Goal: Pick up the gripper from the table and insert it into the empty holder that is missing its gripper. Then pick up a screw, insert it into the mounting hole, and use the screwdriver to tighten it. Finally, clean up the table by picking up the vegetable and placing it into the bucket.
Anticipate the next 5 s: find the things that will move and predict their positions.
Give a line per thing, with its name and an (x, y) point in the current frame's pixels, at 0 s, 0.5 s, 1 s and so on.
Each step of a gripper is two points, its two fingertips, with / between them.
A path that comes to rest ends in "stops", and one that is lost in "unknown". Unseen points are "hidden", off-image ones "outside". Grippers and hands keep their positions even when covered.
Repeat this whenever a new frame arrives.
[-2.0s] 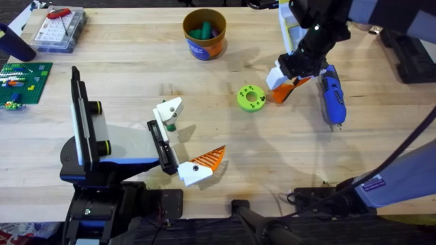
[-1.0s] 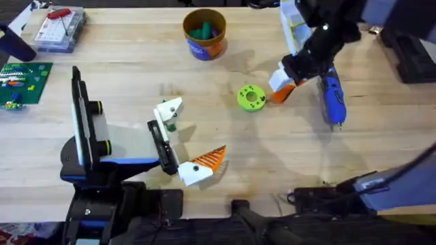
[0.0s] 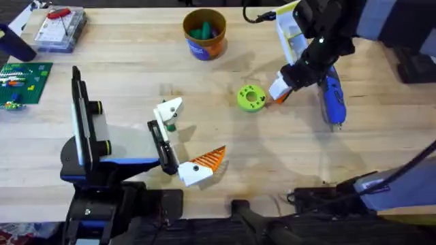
orange gripper finger: (283, 93) (283, 93) (290, 78) (288, 53) (267, 45) (250, 55) (240, 48) (230, 66) (218, 95) (209, 109) (201, 113)
robot's right gripper: (280, 97)/(295, 90) (287, 92)/(287, 92) (295, 79)/(295, 79) (298, 56)/(298, 56) (264, 50)/(264, 50) (255, 60)/(255, 60) (247, 50)/(247, 50) (241, 68)/(241, 68) (222, 98)/(222, 98) (217, 112)/(217, 112) (212, 112)/(212, 112)

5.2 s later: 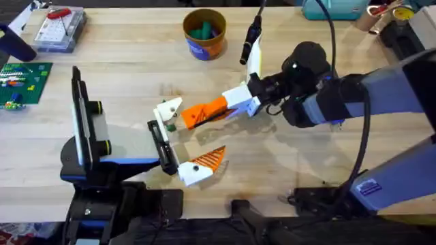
orange gripper finger: (198, 115) (194, 115) (194, 115) (191, 116) (190, 114) (188, 114) (186, 113) stops
robot's right gripper: (209, 114)/(209, 114) (206, 114)/(206, 114) (206, 114)/(206, 114) (204, 114)/(204, 114) (201, 113)/(201, 113) (199, 113)/(199, 113) (189, 110)/(189, 110) (188, 109)/(188, 109) (188, 109)/(188, 109) (188, 108)/(188, 108) (184, 97)/(190, 113)

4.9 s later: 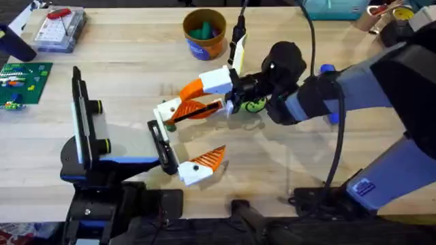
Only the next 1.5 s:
robot's right gripper: (185, 98)/(190, 113) (186, 94)/(191, 111) (203, 75)/(209, 95) (244, 59)/(264, 69)

